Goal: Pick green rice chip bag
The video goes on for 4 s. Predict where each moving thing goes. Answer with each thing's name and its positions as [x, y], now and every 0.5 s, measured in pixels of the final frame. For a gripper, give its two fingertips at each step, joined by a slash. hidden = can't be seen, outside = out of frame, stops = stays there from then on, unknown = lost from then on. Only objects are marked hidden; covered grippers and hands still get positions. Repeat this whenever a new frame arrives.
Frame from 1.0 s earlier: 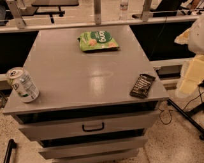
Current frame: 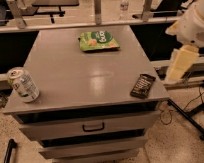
green rice chip bag: [98, 41] [98, 41] [98, 41] [98, 41] [98, 41] [98, 41] [98, 41] [95, 42] [92, 42]
robot gripper: [170, 81]/[166, 32] [155, 63]/[151, 19] [141, 51]/[136, 13] [127, 45]/[124, 12] [115, 47]/[113, 14] [109, 51]/[108, 21] [103, 53]/[102, 29] [99, 50]/[97, 34] [97, 44]/[96, 34]

